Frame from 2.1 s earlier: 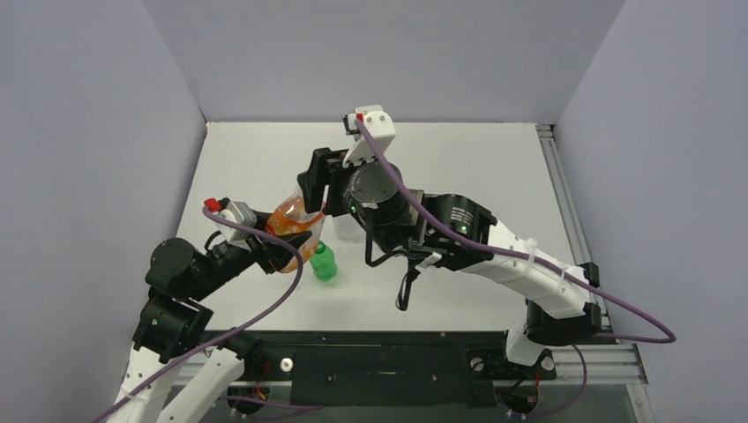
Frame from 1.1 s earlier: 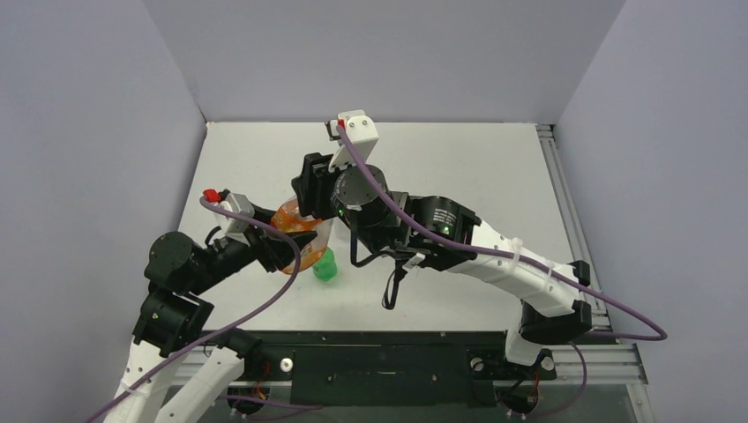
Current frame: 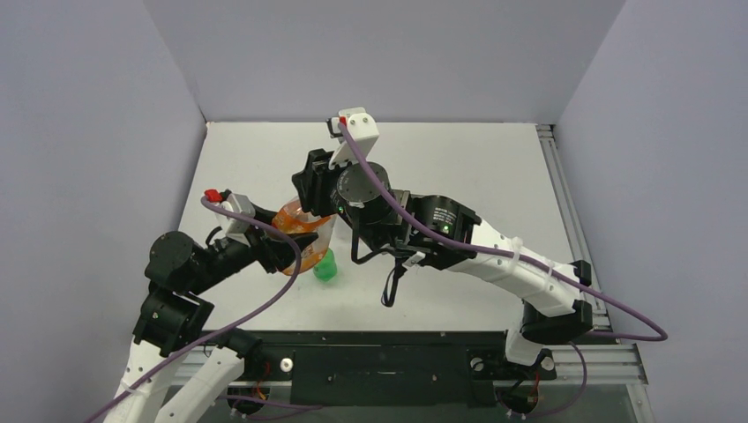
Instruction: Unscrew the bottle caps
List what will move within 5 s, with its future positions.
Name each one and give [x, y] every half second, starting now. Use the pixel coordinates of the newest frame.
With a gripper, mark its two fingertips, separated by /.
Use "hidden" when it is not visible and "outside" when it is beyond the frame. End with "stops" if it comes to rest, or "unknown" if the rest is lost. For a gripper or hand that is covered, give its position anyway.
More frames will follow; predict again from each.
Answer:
orange-labelled bottle: [303, 234] [317, 253] [317, 272] [305, 244] [294, 229] [292, 228] [295, 228] [310, 240] [322, 255] [313, 243] [296, 225]
robot's left gripper: [308, 218]/[317, 230] [320, 238]/[325, 252] [323, 256]/[322, 271] [314, 227]/[319, 243] [303, 211]/[312, 225] [301, 210]/[311, 223] [302, 210]/[312, 223] [316, 227]/[323, 241] [327, 245]/[328, 260] [320, 228]/[323, 243] [303, 200]/[313, 213]
robot's right gripper: [297, 176]/[312, 172] [309, 200]/[320, 192] [310, 219]/[315, 207] [316, 178]/[350, 160] [281, 186]/[321, 173] [296, 174]/[317, 169] [300, 172]/[316, 169] [314, 187]/[328, 182] [328, 206]/[336, 195] [321, 195]/[347, 174] [281, 169]/[322, 156]

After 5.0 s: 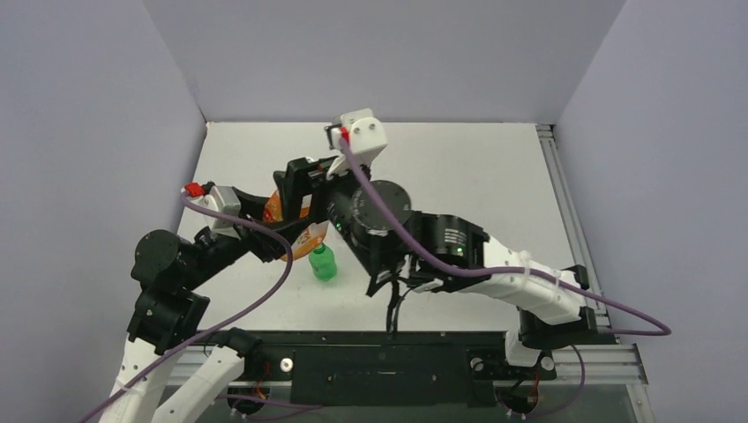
orange-labelled bottle: [294, 223] [293, 228] [297, 229] [298, 228] [312, 241] [318, 255] stops
robot's left gripper: [303, 201]/[312, 214] [303, 209]/[312, 222] [304, 212]/[313, 225] [304, 210]/[313, 223] [318, 229]/[323, 243] [323, 242]/[323, 257] stops
robot's right gripper: [278, 172]/[319, 160] [285, 175]/[322, 166] [294, 166]/[323, 161] [296, 168]/[311, 166] [311, 189]/[323, 183] [350, 192]/[356, 181] [399, 169]/[410, 166] [420, 206]/[430, 206] [409, 205]/[419, 206] [394, 224]/[418, 225] [393, 190]/[425, 189]

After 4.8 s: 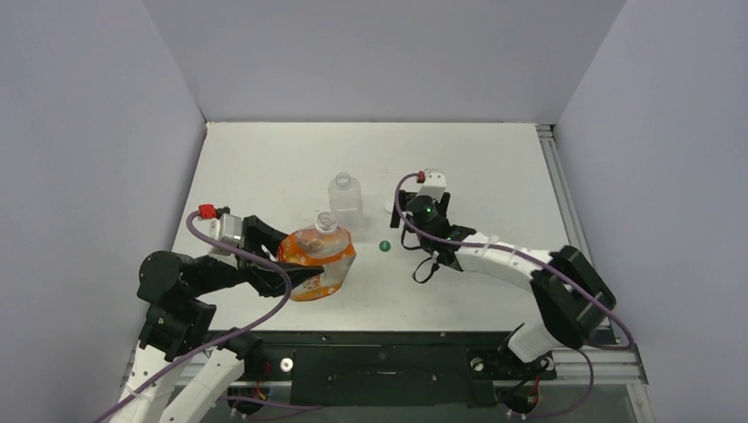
orange-labelled bottle: [317, 259] [316, 258] [320, 258] [324, 257] [328, 257] [321, 232] [322, 214] [308, 207] [298, 207] [316, 224] [318, 226]
robot's left gripper: [321, 247]/[323, 263] [320, 245]/[322, 262] [321, 250]/[322, 266] [321, 253]/[322, 270] [317, 231]/[324, 274] [292, 218]/[318, 239] [187, 193]/[234, 198] [201, 200]/[247, 206] [205, 200]/[251, 206] [207, 197]/[252, 204] [213, 197]/[257, 204]
robot's right gripper: [396, 210]/[425, 211] [395, 185]/[419, 163] [330, 241]/[342, 205] [309, 243]/[314, 225] [317, 225]/[324, 212] [287, 191]/[299, 181] [300, 174]/[312, 166] [273, 158]/[286, 152] [284, 170]/[296, 165] [302, 191]/[313, 187] [300, 210]/[327, 198]

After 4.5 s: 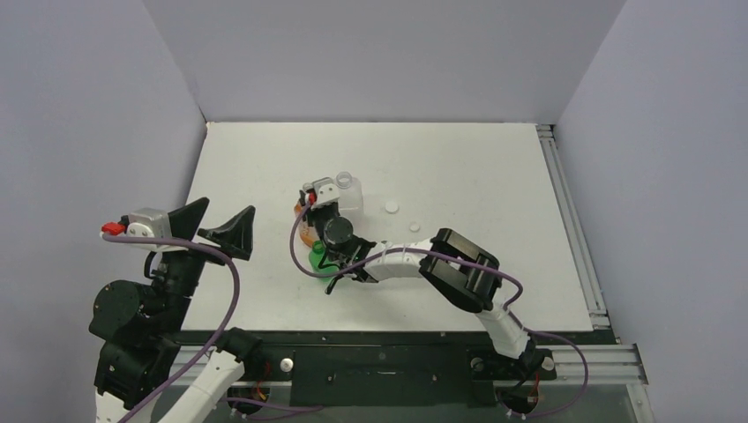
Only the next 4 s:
robot's left gripper: [207, 197]/[252, 204] [213, 197]/[258, 204] [224, 190]/[268, 196] [225, 175]/[269, 176] [196, 189]/[233, 181] [226, 218]/[258, 212] [247, 214]/[278, 214] [253, 215]/[285, 217] [244, 213]/[277, 211]
robot's right gripper: [302, 191]/[314, 187] [300, 210]/[327, 198] [300, 189]/[332, 175] [408, 134]/[444, 134] [513, 164]/[545, 182] [531, 196]/[561, 216] [528, 206]/[557, 225] [516, 210]/[546, 227] [518, 207]/[548, 225]

